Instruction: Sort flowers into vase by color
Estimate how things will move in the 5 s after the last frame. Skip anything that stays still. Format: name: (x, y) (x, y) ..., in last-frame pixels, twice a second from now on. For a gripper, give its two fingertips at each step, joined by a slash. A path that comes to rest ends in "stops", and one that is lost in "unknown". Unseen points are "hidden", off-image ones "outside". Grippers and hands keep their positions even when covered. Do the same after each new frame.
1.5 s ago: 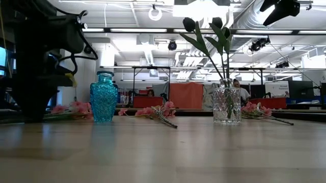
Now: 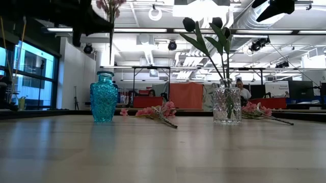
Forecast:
pink flower stem: (111, 11) (114, 24) (117, 37) (119, 47) stops
pink flower stem: (156, 113) (156, 113) (156, 113) (156, 113) (156, 113) (156, 113) (156, 113) (156, 113) (156, 113) (157, 113) (170, 95)
robot's left gripper: (113, 27)/(113, 27) (111, 38)/(112, 37) (107, 46)/(111, 41) (92, 34)/(96, 25) (86, 24)/(90, 6) (91, 15)/outside outside outside outside outside outside
robot's right gripper: (252, 9)/(257, 22) (252, 9)/(257, 22) (250, 7)/(256, 21) (248, 2)/(255, 19) outside/(265, 18) outside/(292, 24) (163, 68)/(194, 86) (151, 101)/(177, 105) (152, 121)/(175, 123) (183, 122)/(184, 122) (201, 84)/(201, 84)

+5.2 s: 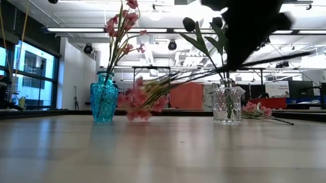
pink flower stem: (176, 87) hidden hidden hidden hidden hidden hidden hidden hidden hidden (81, 3)
robot's right gripper: (230, 70)/(230, 70) outside outside outside outside outside outside outside outside outside outside

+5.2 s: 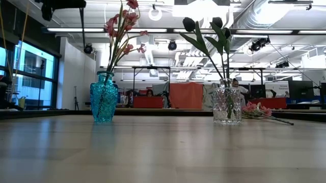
pink flower stem: (81, 3) (90, 3) (95, 8) (95, 23) (95, 39) (95, 41) stops
robot's left gripper: (86, 4)/(86, 4) (96, 11)/(96, 11) (101, 28)/(101, 28) (101, 42)/(101, 41) (98, 49)/(98, 42) (80, 36)/(79, 22) (59, 8)/outside outside outside outside outside
robot's right gripper: outside outside outside outside outside outside outside outside/(242, 3) (300, 72)/outside (279, 102)/(304, 110) (268, 110)/(289, 115)

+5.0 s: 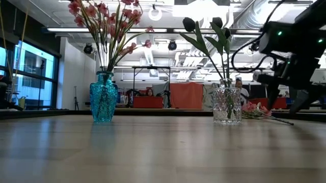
pink flower stem: (261, 113) (261, 113) (265, 114) (252, 61) hidden hidden hidden hidden hidden hidden hidden
robot's right gripper: (268, 110)/(289, 115) (264, 120)/(278, 122) (273, 122)/(274, 122) (256, 69)/(256, 69) (234, 4)/(234, 4) outside outside outside outside outside outside

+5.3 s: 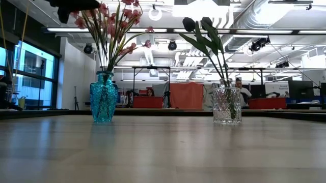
pink flower stem: (95, 4) (92, 8) (95, 17) (98, 23) (100, 30) (101, 35) (103, 37) stops
robot's left gripper: (99, 5)/(99, 5) (97, 14)/(97, 14) (102, 27)/(102, 27) (107, 37)/(107, 36) (102, 33)/(105, 24) (96, 39)/(98, 28) (76, 38)/(75, 29) (52, 31)/(51, 20) outside outside (76, 19)/(76, 19)

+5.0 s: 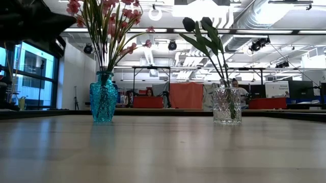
robot's left gripper: (76, 19)/(76, 19) (77, 25)/(77, 25) (81, 37)/(81, 37) (81, 40)/(81, 39) (81, 40)/(81, 39) (81, 40)/(81, 39) (81, 40)/(81, 39) (81, 40)/(81, 39) (81, 40)/(81, 39) (81, 38)/(81, 38) (76, 37)/(76, 37)
robot's right gripper: outside outside outside outside (267, 12)/(267, 12) (267, 18)/(267, 18) (267, 31)/(267, 31) (267, 39)/(267, 39) stops

